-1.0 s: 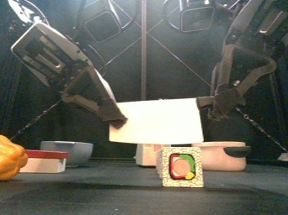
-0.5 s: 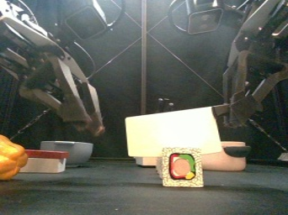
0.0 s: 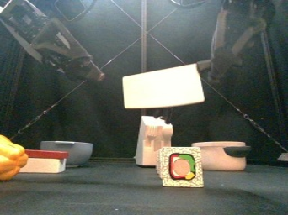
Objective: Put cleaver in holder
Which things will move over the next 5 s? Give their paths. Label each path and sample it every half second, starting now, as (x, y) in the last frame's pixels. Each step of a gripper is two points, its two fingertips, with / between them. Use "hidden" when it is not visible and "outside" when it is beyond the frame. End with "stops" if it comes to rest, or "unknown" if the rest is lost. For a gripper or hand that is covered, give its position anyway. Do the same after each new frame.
white cleaver with black handle: (167, 85) (160, 59) (161, 64) (160, 83) (162, 95) (160, 96) (160, 98) (160, 101) (161, 101) (164, 102) (165, 105)
cream knife block: (154, 139) (154, 139) (154, 139) (154, 139) (154, 139) (154, 139) (155, 139) (156, 139) (157, 139) (159, 139) (161, 139)
left gripper: (97, 77)/(103, 76) (103, 66)/(109, 66) (122, 98)/(120, 104) (137, 121)/(135, 121) (139, 126)/(138, 127) (139, 132)/(138, 133) (139, 138)/(137, 139) (140, 143)/(138, 144) (141, 145)/(139, 146) (143, 142)/(141, 143) (144, 142)/(142, 143)
right gripper: (217, 75)/(211, 79) (189, 35)/(184, 34) (176, 44)/(172, 43) (171, 64)/(167, 63) (172, 78)/(168, 77) (169, 79)/(165, 78) (169, 82)/(165, 81) (171, 84)/(167, 83) (172, 85)/(168, 84) (174, 86)/(170, 85) (175, 88)/(171, 88)

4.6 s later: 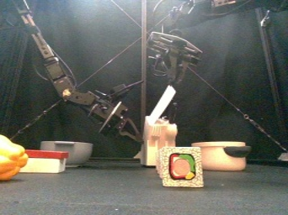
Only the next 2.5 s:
white cleaver with black handle: (164, 102) (165, 105) (166, 109) (166, 112) (164, 119) (161, 126)
right gripper: (174, 86)/(170, 85) (175, 89)/(171, 88) (175, 93)/(171, 92) (176, 96)/(172, 96) (174, 104)/(166, 103) (173, 112)/(160, 111)

